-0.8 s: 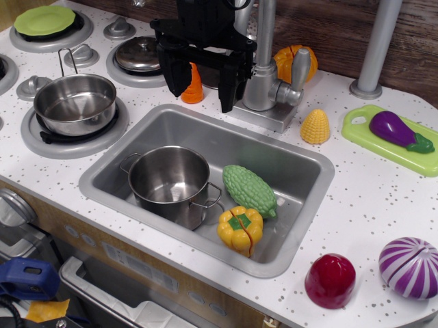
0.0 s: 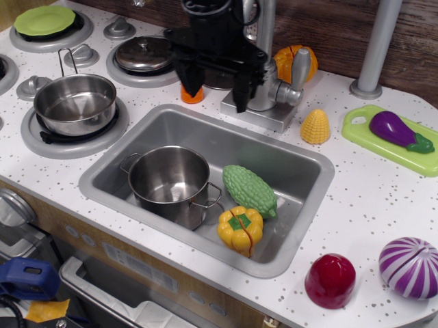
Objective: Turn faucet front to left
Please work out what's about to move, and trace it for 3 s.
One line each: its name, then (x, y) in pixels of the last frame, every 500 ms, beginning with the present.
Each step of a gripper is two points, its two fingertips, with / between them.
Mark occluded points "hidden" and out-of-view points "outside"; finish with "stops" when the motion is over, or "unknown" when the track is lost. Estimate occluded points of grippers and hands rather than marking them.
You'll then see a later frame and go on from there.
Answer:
black robot gripper: (192, 96)/(241, 111) (205, 75)/(254, 90) (214, 64)/(257, 75) (218, 65)/(243, 72) (201, 55)/(222, 61) (184, 41)/(203, 47) (183, 30)/(202, 36)

